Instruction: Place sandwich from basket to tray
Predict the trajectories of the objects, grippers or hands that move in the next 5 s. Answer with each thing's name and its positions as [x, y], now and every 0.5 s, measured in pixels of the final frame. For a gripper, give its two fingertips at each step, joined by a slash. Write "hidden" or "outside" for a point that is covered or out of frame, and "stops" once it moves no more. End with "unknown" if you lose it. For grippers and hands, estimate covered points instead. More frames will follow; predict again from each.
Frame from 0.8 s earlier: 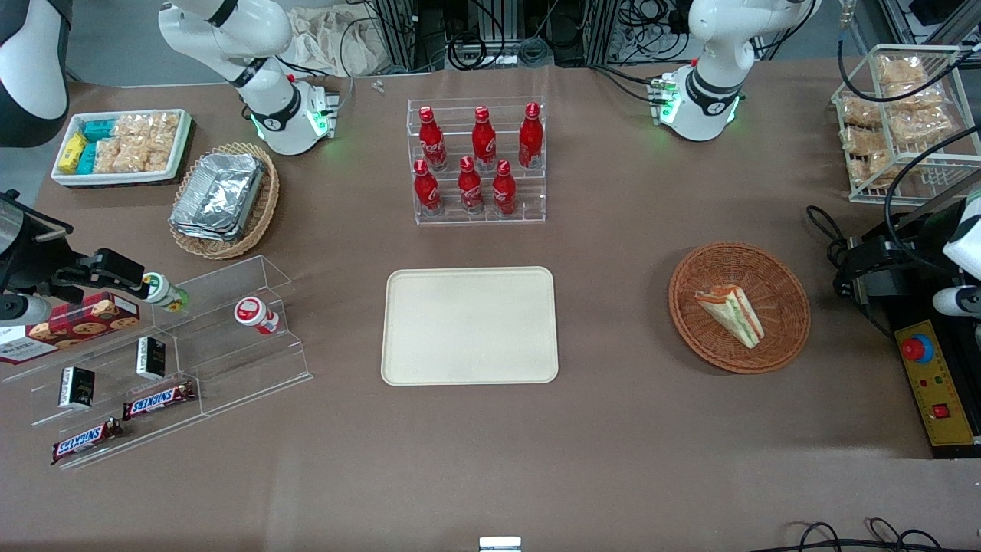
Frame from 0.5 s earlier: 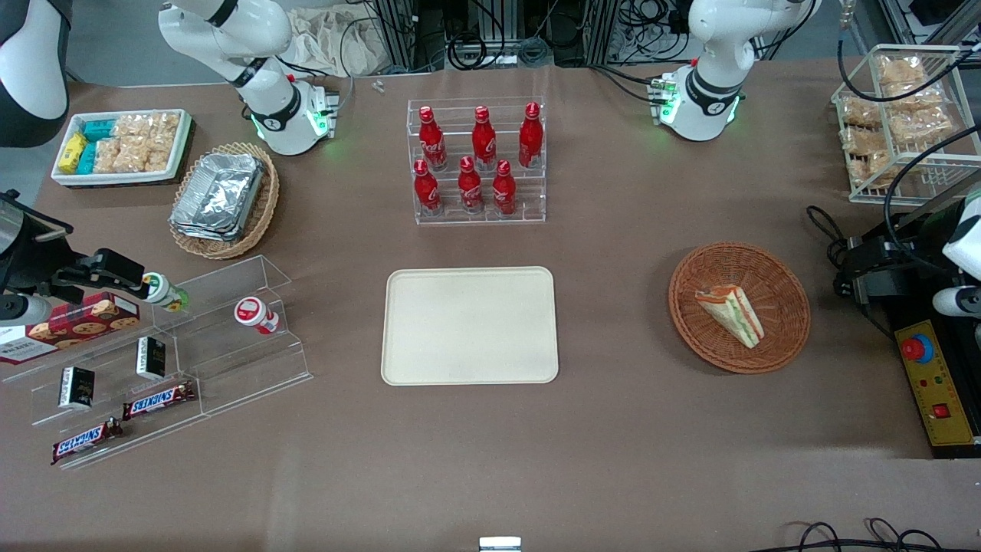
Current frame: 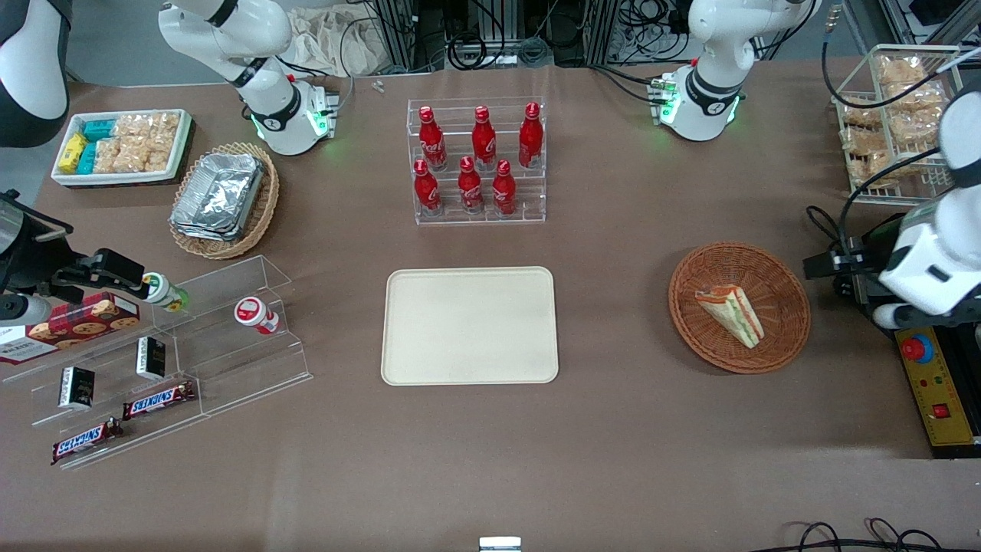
wrapped triangular sandwich: [733, 314] [733, 314] [733, 314] [733, 314] [733, 314] [754, 300] [722, 286] [657, 291] [587, 307] [542, 317] [533, 322]
gripper: [807, 276]/[864, 269] [756, 297]/[805, 288] [729, 303]/[768, 289] [721, 317]/[754, 297] [720, 316]/[740, 303] [747, 299]/[753, 295] [760, 277]/[767, 274] [651, 274]/[658, 273] [562, 288]/[569, 288] [534, 301]/[540, 302] [524, 308]/[530, 309]

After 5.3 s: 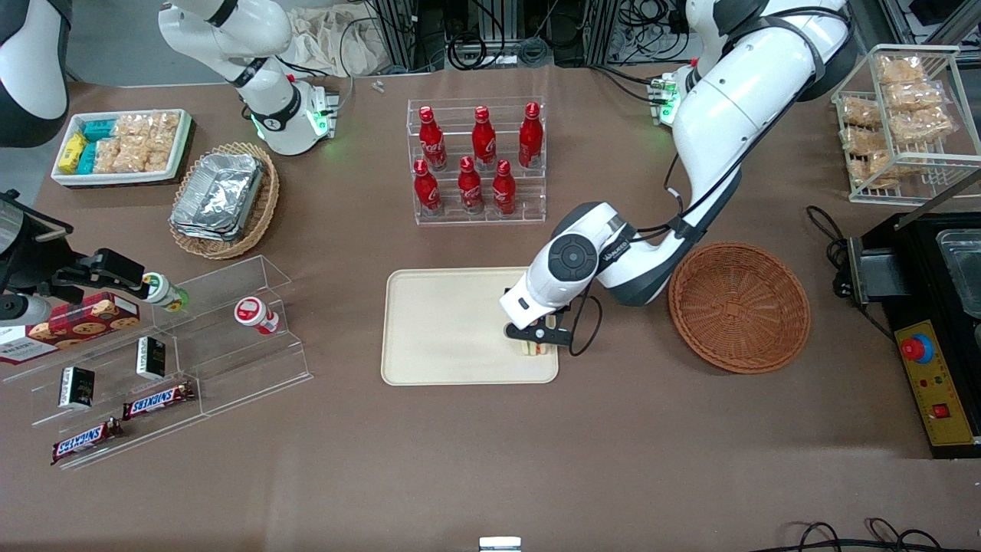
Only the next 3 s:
gripper: [524, 310]/[532, 311] [525, 307]/[559, 307] [592, 289]/[642, 291] [694, 282]/[751, 282] [746, 274]/[805, 268] [772, 278]/[831, 268] [791, 278]/[852, 269]

